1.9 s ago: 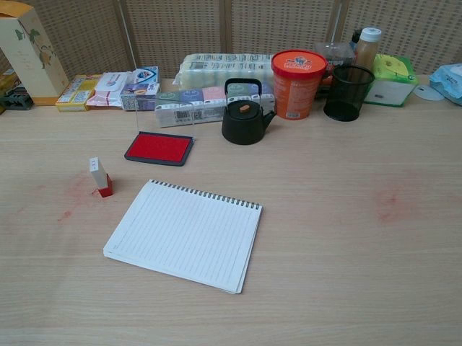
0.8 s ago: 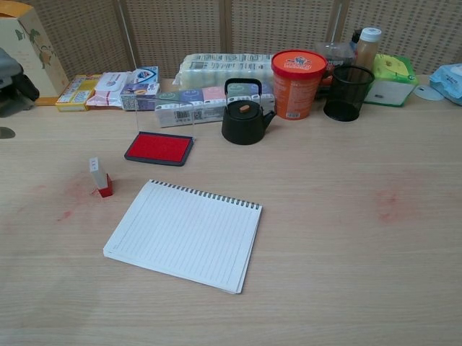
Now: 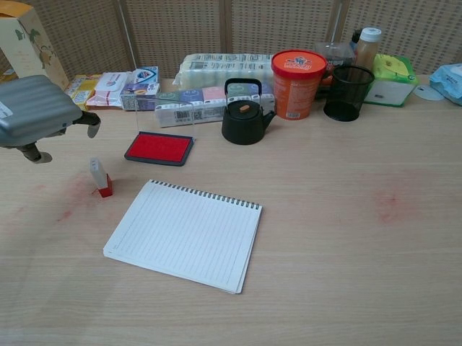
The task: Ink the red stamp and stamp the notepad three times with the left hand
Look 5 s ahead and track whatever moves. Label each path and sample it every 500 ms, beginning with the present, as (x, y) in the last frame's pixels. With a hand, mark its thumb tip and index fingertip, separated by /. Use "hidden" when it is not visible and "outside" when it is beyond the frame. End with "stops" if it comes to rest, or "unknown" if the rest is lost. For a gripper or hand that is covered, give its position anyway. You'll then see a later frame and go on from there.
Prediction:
left robot hand: (49, 159)/(91, 136) (73, 175)/(114, 154) (91, 176)/(128, 156) (99, 179)/(138, 158) (86, 170)/(124, 146) (88, 172)/(125, 151) (95, 169)/(123, 157) (93, 166)/(118, 159) (92, 167)/(109, 164) (89, 167)/(102, 167) (88, 168)/(100, 169)

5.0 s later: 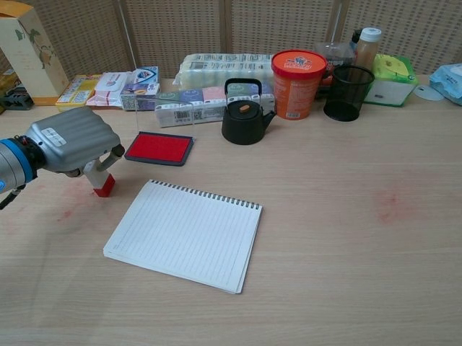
white and red stamp: (100, 178) (110, 141) (136, 130) (146, 132) (149, 137) (149, 138) (149, 138) (150, 128) (155, 139) (149, 170) (143, 187)
left robot hand: (88, 168)/(100, 169) (98, 131)/(110, 130) (125, 120)/(136, 120) (137, 122)/(148, 123) (140, 127)/(150, 129) (141, 129)/(151, 131) (140, 128)/(150, 130) (141, 117)/(149, 119) (144, 126)/(152, 128) (139, 156)/(147, 157) (134, 174)/(143, 174)

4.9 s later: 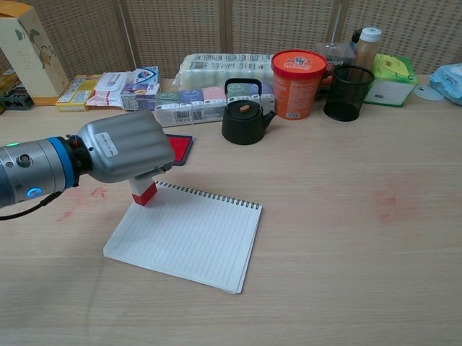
white and red stamp: (142, 186) (145, 191) (148, 195) (148, 195) (149, 193) (152, 179) (162, 176) (170, 196) (170, 204) (170, 205) (163, 174)
left robot hand: (133, 173)/(142, 173) (136, 179)/(146, 179) (139, 184)/(149, 184) (140, 184)/(149, 184) (140, 181)/(149, 181) (142, 165)/(152, 166) (152, 162)/(161, 163) (161, 184)/(171, 184) (162, 192)/(171, 192) (162, 194)/(171, 194) (153, 160)/(163, 160)

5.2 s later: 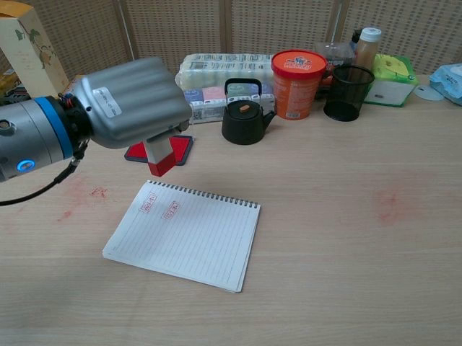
white and red stamp: (159, 154) (178, 187) (182, 211) (184, 217) (183, 217) (146, 100) (84, 136) (76, 177) (79, 179) stops
left robot hand: (148, 138)/(158, 138) (169, 174)/(180, 173) (174, 199)/(185, 198) (176, 206)/(187, 206) (175, 205)/(186, 205) (134, 84)/(143, 84) (73, 123)/(82, 123) (66, 165)/(75, 165) (69, 167)/(79, 167) stops

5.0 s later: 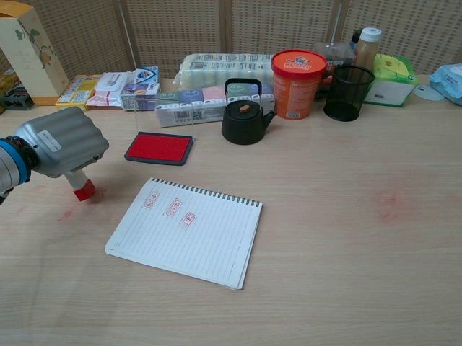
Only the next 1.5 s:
left robot hand: (68, 169)/(80, 168) (66, 168)/(87, 164) (64, 167)/(103, 151) (33, 144)/(85, 121)

